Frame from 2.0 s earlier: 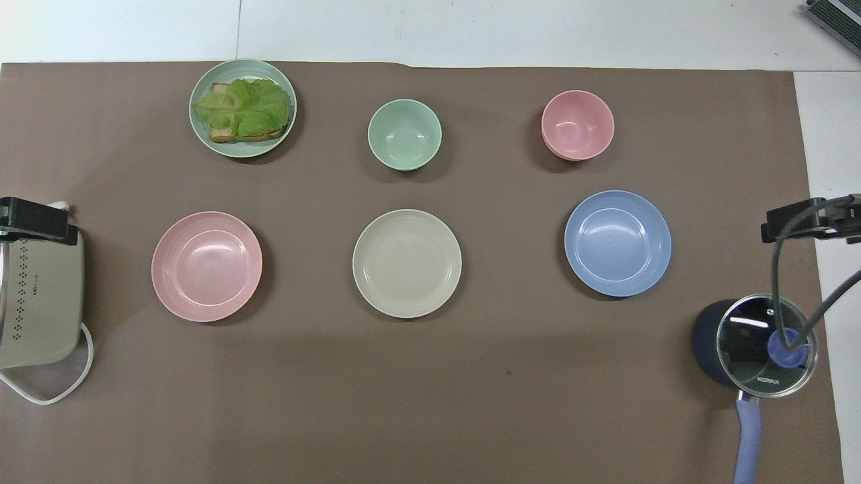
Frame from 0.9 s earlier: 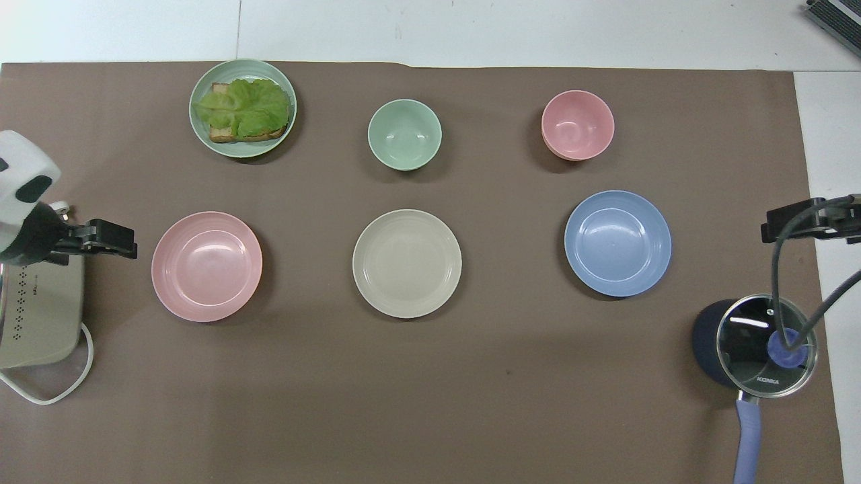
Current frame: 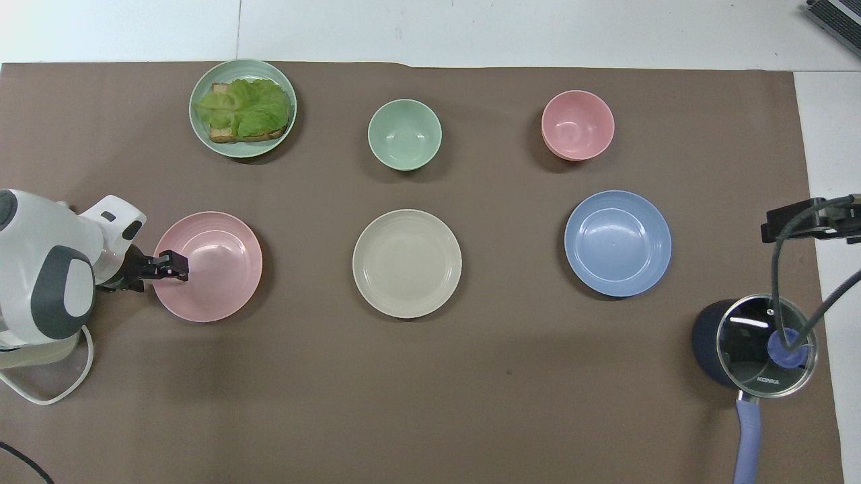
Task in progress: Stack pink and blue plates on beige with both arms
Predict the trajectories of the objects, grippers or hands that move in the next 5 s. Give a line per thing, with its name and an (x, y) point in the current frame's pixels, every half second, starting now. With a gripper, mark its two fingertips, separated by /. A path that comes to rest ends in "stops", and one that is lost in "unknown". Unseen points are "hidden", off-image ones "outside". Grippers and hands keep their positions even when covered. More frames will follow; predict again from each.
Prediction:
pink plate: (207, 266) (211, 265) (210, 255) (313, 245) (395, 253) (406, 261) stops
robot's left gripper: (182, 273)/(139, 284) (163, 281)/(157, 282) (147, 271)/(144, 272) (265, 265)/(262, 266) (347, 274)/(345, 275) (369, 270)/(350, 279) (283, 231)/(234, 253) (119, 206)/(50, 211) (69, 210)/outside stops
robot's right gripper: (849, 234)/(769, 233) (849, 234)/(769, 233) (849, 234)/(769, 233) (849, 234)/(769, 233) (849, 234)/(769, 233) (849, 234)/(769, 233) (849, 234)/(769, 233) (849, 233)/(769, 232) (834, 226)/(757, 225) (768, 223)/(704, 222) (723, 227)/(675, 227)

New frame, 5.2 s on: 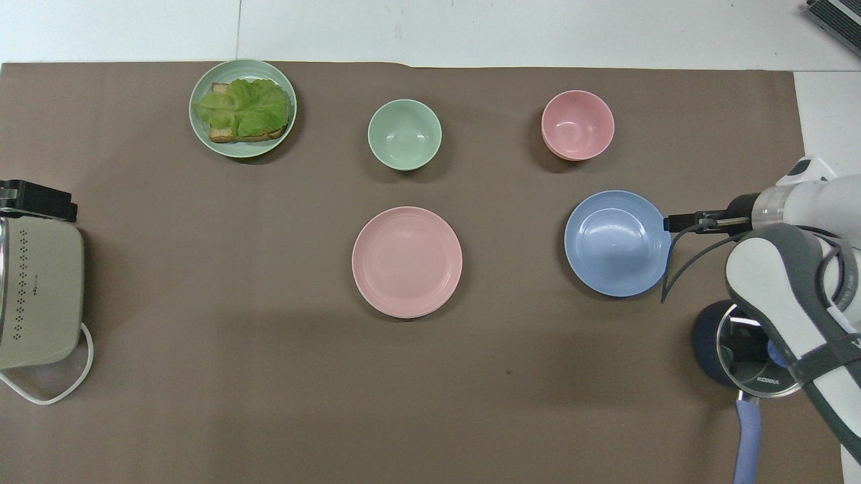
blue plate: (618, 243) (618, 243) (618, 243) (616, 243) (612, 241) (588, 240) (530, 250) (459, 263) (427, 272) (414, 273) (409, 270)
robot's right gripper: (713, 222)/(667, 223) (713, 224)/(672, 227) (689, 232)/(657, 234) (671, 239)/(649, 241) (660, 235)/(657, 235) (646, 229)/(643, 229) (578, 236)/(575, 237) (515, 252)/(512, 253) (479, 263)/(476, 263) (467, 266)/(465, 266) (462, 261)/(460, 261)

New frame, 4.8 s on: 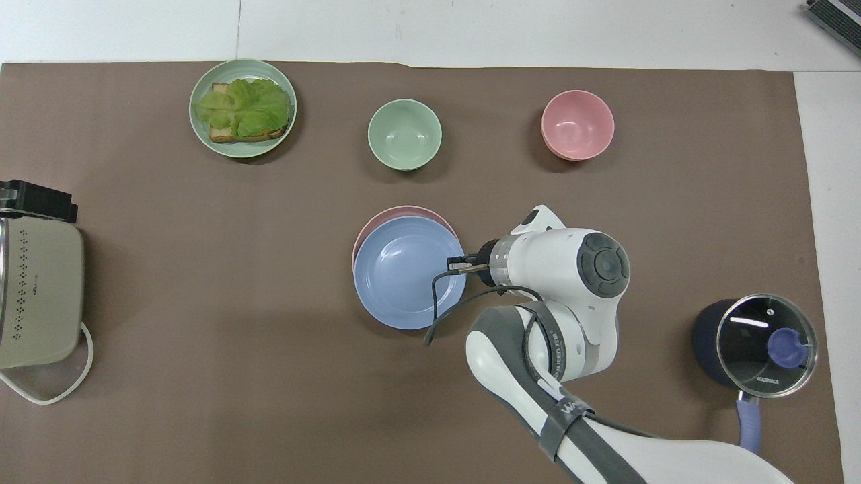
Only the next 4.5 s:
robot's right gripper: (463, 262)/(461, 262) (463, 258)/(459, 258) (484, 243)/(447, 245) (576, 217)/(531, 211) (744, 236)/(684, 230) (838, 227)/(762, 222) (843, 225)/(765, 220) (851, 234)/(771, 230) (848, 233)/(768, 230) (840, 233)/(759, 229)

